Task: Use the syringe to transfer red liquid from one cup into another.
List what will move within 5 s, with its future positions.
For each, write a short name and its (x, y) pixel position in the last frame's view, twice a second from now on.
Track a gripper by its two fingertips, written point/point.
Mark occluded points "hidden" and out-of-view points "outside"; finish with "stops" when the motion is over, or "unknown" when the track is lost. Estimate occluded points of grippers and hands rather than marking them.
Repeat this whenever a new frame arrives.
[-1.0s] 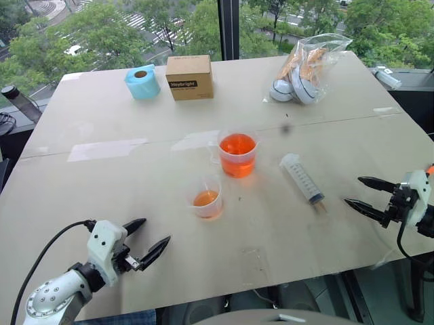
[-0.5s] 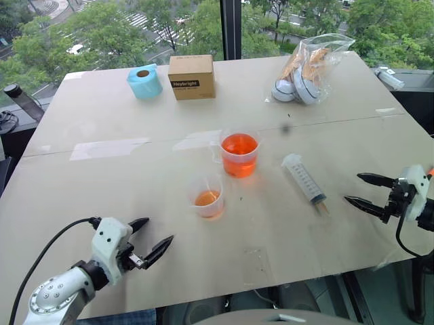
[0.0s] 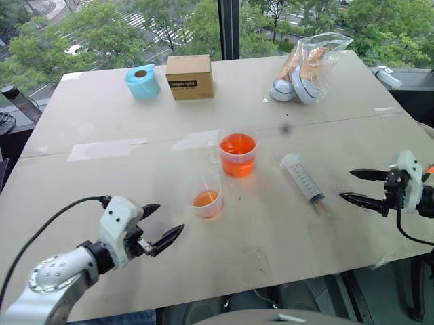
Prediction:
large clear plastic syringe: (303, 180) (306, 181) (304, 180) (303, 179) (301, 115) (251, 81) (227, 102) (222, 116) stops
left gripper: (161, 205)/(184, 225) (136, 191)/(157, 218) (157, 178)/(172, 215) (178, 165)/(186, 212) (163, 123)/(181, 167) (164, 23)/(190, 59) (193, 33)/(217, 67) (216, 71)/(234, 104) (222, 79)/(233, 100) (224, 85)/(231, 100) (225, 82)/(233, 97)
right gripper: (349, 172)/(339, 194) (319, 158)/(307, 181) (309, 159)/(297, 176) (299, 160)/(286, 171) (296, 93)/(284, 103) (251, 56)/(236, 68) (228, 79)/(212, 94) (222, 96)/(207, 113) (221, 101)/(205, 117) (221, 101)/(205, 117) (222, 97)/(206, 114)

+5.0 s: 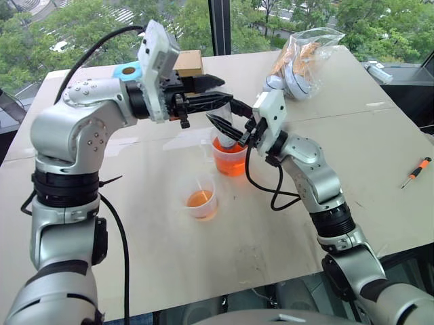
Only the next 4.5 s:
large clear plastic syringe: (222, 118) (224, 110) (223, 108) (209, 114) (199, 114) (185, 128) (182, 156) (181, 165) (181, 150) (190, 131)
left gripper: (225, 82)/(233, 97) (227, 70)/(235, 83) (224, 66)/(233, 79) outside outside outside (172, 74)/(186, 108) (169, 84)/(184, 118) (172, 66)/(188, 100) outside
right gripper: (222, 97)/(206, 114) (225, 93)/(210, 109) (224, 93)/(210, 110) (212, 98)/(195, 114) (202, 95)/(182, 110) (187, 107)/(167, 125) (177, 135)/(162, 157) (174, 139)/(161, 161) (177, 125)/(161, 146) (191, 105)/(172, 123)

